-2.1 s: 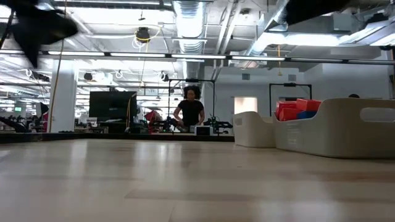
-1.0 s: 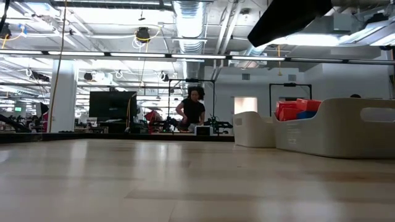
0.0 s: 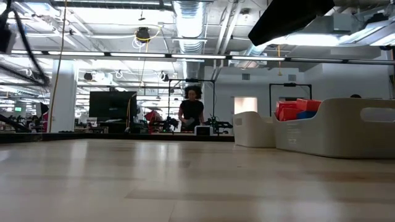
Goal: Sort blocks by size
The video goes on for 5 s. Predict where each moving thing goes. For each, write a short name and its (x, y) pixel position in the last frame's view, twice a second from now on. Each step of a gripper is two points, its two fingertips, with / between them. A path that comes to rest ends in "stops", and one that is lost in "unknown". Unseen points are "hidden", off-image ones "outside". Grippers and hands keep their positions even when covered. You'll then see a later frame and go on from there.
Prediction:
yellow block: hidden hidden hidden (25, 136) (152, 104) (251, 84) (310, 80) hidden hidden hidden hidden
robot's left gripper: outside outside outside (45, 138)/(37, 142) (189, 90)/(189, 85) (268, 75)/(272, 71) (326, 71)/(333, 65) (314, 51)/(322, 38) (226, 35)/(226, 24) outside outside
robot's right gripper: (249, 37)/(253, 42) (249, 37)/(253, 42) (249, 37)/(253, 42) (263, 40)/(265, 44) (293, 31)/(293, 35) outside/(300, 3) outside outside outside/(325, 1) (290, 21)/(292, 28) (285, 14)/(287, 23)

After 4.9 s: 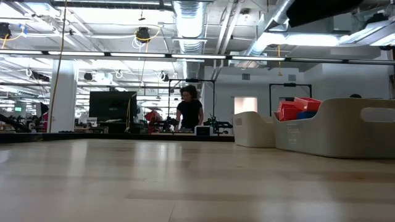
blue block: hidden hidden hidden (4, 141) (147, 118) (252, 60) (317, 69) (365, 109) (375, 117) stops
robot's left gripper: outside outside outside outside (146, 130)/(138, 133) (245, 68)/(246, 64) (311, 65)/(317, 61) (316, 69)/(326, 61) (243, 44)/(247, 37) (157, 27)/(156, 20) (122, 51)/(117, 44)
robot's right gripper: (286, 15)/(288, 24) (286, 14)/(288, 23) (285, 14)/(287, 23) (285, 13)/(287, 22) (322, 13)/(319, 21) outside outside outside outside (331, 26)/(333, 35) (328, 42)/(330, 50)

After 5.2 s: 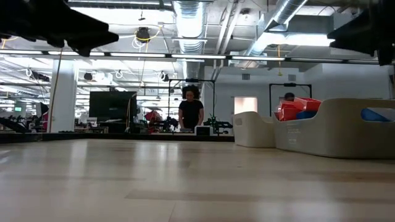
robot's left gripper: (118, 38)/(110, 30) (117, 33)/(109, 27) (117, 32)/(108, 24) (113, 53)/(104, 45) (98, 69)/(85, 62) (86, 56)/(68, 48) (56, 54)/(23, 47) (83, 69)/(63, 69) (85, 73)/(66, 72) (84, 76)/(64, 77) (84, 77)/(64, 78)
robot's right gripper: (327, 34)/(329, 43) (316, 60)/(320, 63) (302, 52)/(306, 55) (294, 66)/(295, 71) (302, 62)/(302, 66) stops

